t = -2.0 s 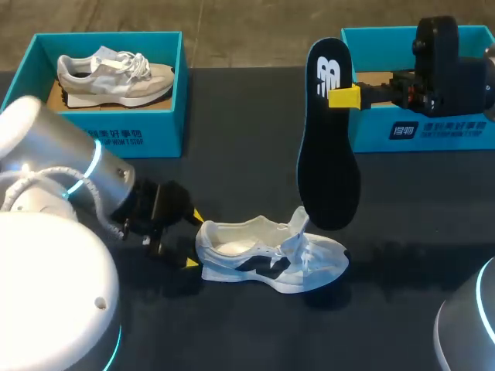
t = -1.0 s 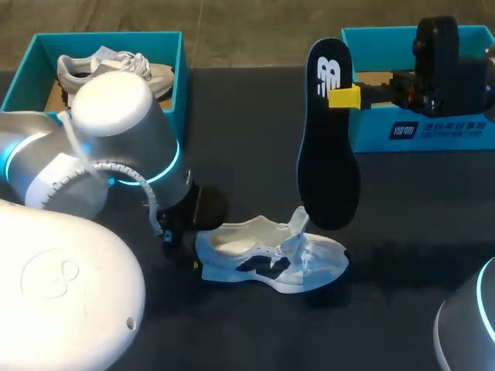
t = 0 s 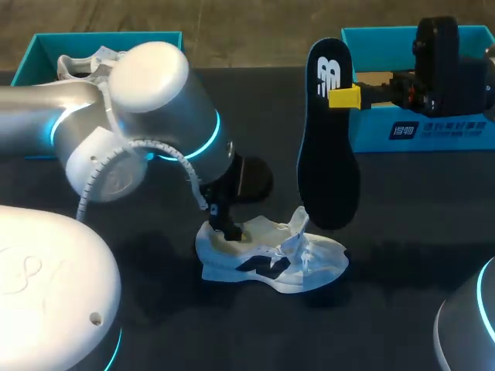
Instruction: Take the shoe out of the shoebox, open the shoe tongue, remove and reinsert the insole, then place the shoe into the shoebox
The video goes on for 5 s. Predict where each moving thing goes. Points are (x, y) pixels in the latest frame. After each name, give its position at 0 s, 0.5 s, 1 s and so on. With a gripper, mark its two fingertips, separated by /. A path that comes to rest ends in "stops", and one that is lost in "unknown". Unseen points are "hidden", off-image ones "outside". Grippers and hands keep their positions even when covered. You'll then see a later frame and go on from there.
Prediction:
white sneaker with black logo: (271, 255) (271, 255) (271, 255) (270, 254) (260, 259) (242, 263) (229, 265) (223, 274) (233, 278) (243, 282) (251, 285)
robot's left gripper: (246, 196)/(241, 236) (255, 205)/(253, 243) (258, 222)/(257, 243) (258, 233)/(258, 235) (252, 231)/(251, 233) (246, 231)/(244, 232) (242, 234)/(240, 235) (243, 248)/(241, 249) (251, 258)/(249, 258) (259, 263)/(257, 263) (265, 265)/(261, 266)

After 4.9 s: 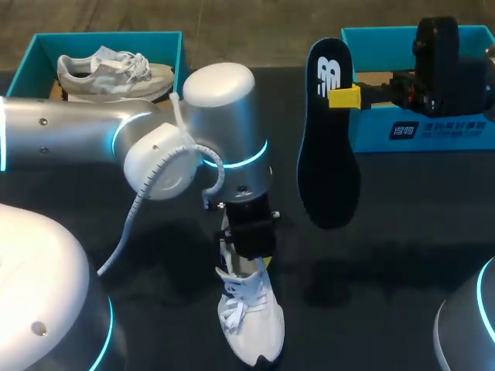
black and blue insole: (329, 137) (329, 137) (329, 137) (329, 137) (329, 137) (329, 137) (329, 137) (326, 135) (310, 123) (301, 122) (295, 143)
robot's left gripper: (263, 264)/(261, 265) (286, 258)/(257, 265) (286, 221)/(245, 236) (252, 187)/(220, 213) (235, 170)/(211, 201) (239, 147)/(228, 183) (227, 131)/(227, 165) stops
robot's right gripper: (329, 100)/(328, 100) (329, 100)/(328, 100) (329, 100)/(328, 100) (329, 100)/(328, 100) (329, 100)/(328, 100) (329, 100)/(328, 100) (329, 100)/(328, 100) (326, 98)/(326, 98) (298, 79)/(298, 80) (290, 75)/(290, 76) (289, 97)/(289, 98)

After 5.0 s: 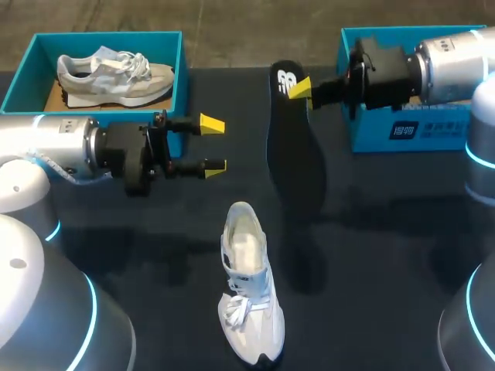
black and blue insole: (295, 143) (292, 143) (281, 141) (280, 142) (280, 142) (280, 142) (281, 139) (281, 137) (274, 141) (251, 153) (239, 159)
robot's left gripper: (224, 130)/(225, 164) (224, 129)/(226, 163) (226, 125)/(229, 157) (244, 115)/(247, 147) (265, 119)/(266, 140) (277, 123)/(277, 137) (280, 126)/(280, 134) (283, 130)/(282, 132) (274, 132)/(273, 135) (247, 142)/(247, 144) (240, 148)/(240, 150)
robot's right gripper: (289, 97)/(289, 98) (286, 98)/(286, 99) (275, 98)/(275, 99) (274, 98)/(274, 99) (274, 98)/(274, 99) (274, 98)/(274, 99) (274, 98)/(274, 99) (274, 97)/(274, 99) (286, 85)/(290, 117) (308, 100)/(311, 139) (309, 102)/(312, 141)

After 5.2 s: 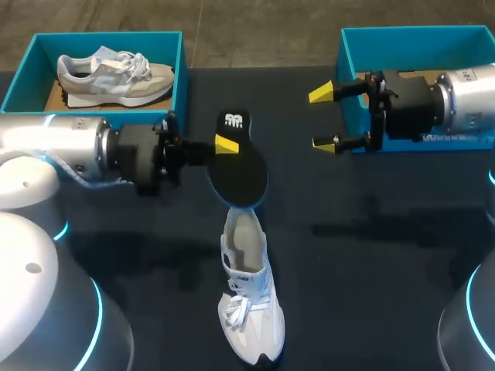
black and blue insole: (237, 160) (211, 147) (210, 136) (205, 123) (206, 126) (211, 130) (218, 135) (226, 138) (231, 139) stops
robot's left gripper: (237, 150)/(237, 153) (213, 139)/(213, 143) (212, 135)/(212, 139) (208, 126)/(207, 129) (205, 129)/(205, 130) (213, 123)/(213, 122) (215, 123)/(214, 121) (225, 122)/(225, 120) (233, 122)/(233, 120) stops
robot's right gripper: (309, 102)/(312, 141) (309, 101)/(312, 141) (309, 101)/(312, 141) (309, 102)/(312, 141) (309, 102)/(312, 141) (309, 101)/(312, 141) (309, 102)/(312, 141) (309, 102)/(312, 141) (302, 91)/(318, 129) (262, 68)/(298, 101) (217, 69)/(269, 88)

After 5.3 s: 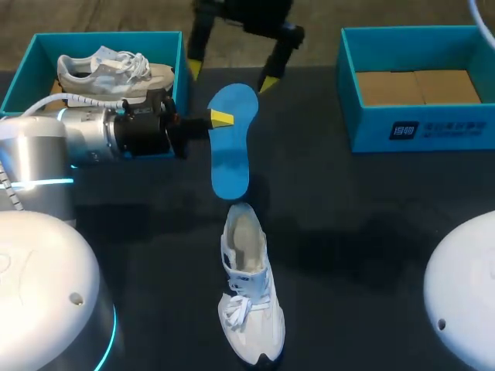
black and blue insole: (232, 140) (232, 140) (232, 141) (232, 141) (232, 141) (232, 141) (232, 141) (232, 141) (226, 134) (218, 120) (208, 105)
robot's left gripper: (233, 122)/(233, 120) (233, 122)/(233, 120) (234, 122)/(233, 120) (234, 122)/(233, 120) (233, 122)/(233, 120) (233, 122)/(233, 120) (233, 122)/(233, 120) (233, 122)/(233, 120) (228, 120)/(228, 118) (222, 115)/(222, 114) (210, 107)/(210, 108)
robot's right gripper: (197, 78)/(254, 89) (180, 99)/(239, 98) (180, 99)/(239, 93) (210, 96)/(270, 100) (236, 96)/(291, 111) (241, 105)/(287, 129) (249, 110)/(282, 140) (258, 113)/(275, 148) (264, 117)/(269, 154) stops

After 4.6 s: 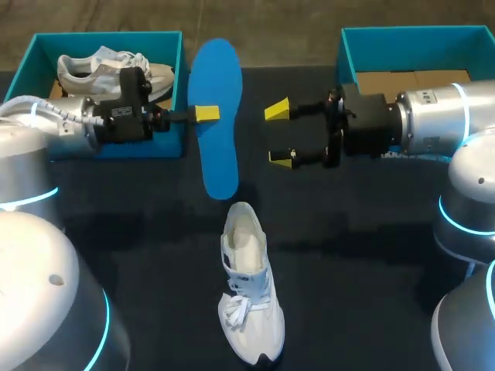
black and blue insole: (217, 117) (206, 102) (199, 96) (201, 109) (203, 120) (209, 130) (209, 134) (211, 133) (223, 130) (231, 129) (234, 129)
robot's left gripper: (218, 111)/(218, 111) (210, 108)/(210, 109) (200, 104)/(200, 107) (203, 118)/(203, 121) (205, 121)/(205, 124) (212, 125)/(211, 127) (211, 130)/(211, 133) (211, 126)/(211, 128) (225, 123)/(226, 125) (234, 122)/(234, 124) (234, 122)/(234, 124)
robot's right gripper: (265, 118)/(269, 155) (265, 117)/(269, 155) (265, 117)/(269, 155) (265, 117)/(269, 154) (265, 117)/(269, 154) (264, 117)/(268, 154) (264, 117)/(268, 154) (264, 117)/(268, 154) (248, 124)/(254, 158) (228, 134)/(235, 157) (225, 132)/(230, 146)

